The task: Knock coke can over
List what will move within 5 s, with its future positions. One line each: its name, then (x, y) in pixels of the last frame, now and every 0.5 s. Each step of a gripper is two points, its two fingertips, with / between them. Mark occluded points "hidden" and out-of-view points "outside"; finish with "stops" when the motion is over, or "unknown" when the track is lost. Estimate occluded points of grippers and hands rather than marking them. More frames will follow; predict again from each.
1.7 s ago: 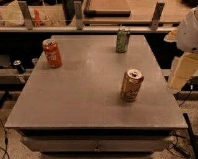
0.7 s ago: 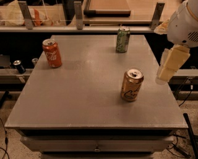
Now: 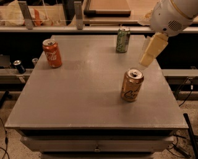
robot gripper: (141, 67)/(139, 22) (130, 64)/(133, 21) (119, 62)/(123, 20) (109, 61)/(112, 20) (98, 60)/(101, 20) (83, 62)/(86, 24) (71, 64)/(76, 28) (63, 65)/(70, 32) (59, 63)/(68, 33) (54, 62)/(66, 35) (52, 64)/(64, 38)

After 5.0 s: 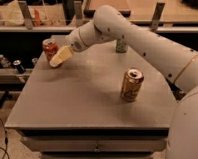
red Coca-Cola can: (52, 53) (52, 53) (52, 53) (52, 53) (52, 53) (53, 53) (55, 52) (59, 49) (63, 44) (64, 40) (63, 38)
robot gripper: (52, 64)/(64, 38) (50, 65)/(62, 39) (47, 65)/(60, 40) (46, 64)/(57, 41) (45, 63)/(55, 42) (46, 58)/(52, 46) (49, 57)/(55, 45) (53, 54)/(59, 42) (58, 49)/(63, 36) (60, 46)/(64, 32) (61, 47)/(61, 30)

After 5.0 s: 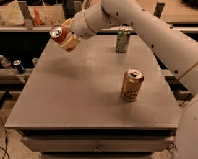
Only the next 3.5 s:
red Coca-Cola can: (63, 38) (63, 43) (63, 48) (62, 52) (60, 57) (60, 61) (59, 64) (60, 66)
robot gripper: (61, 47)/(61, 30) (63, 52)/(60, 34) (64, 57)/(58, 38) (65, 61)/(55, 44) (66, 65)/(51, 49) (66, 69)/(50, 55) (66, 72)/(50, 58) (67, 73)/(50, 60)

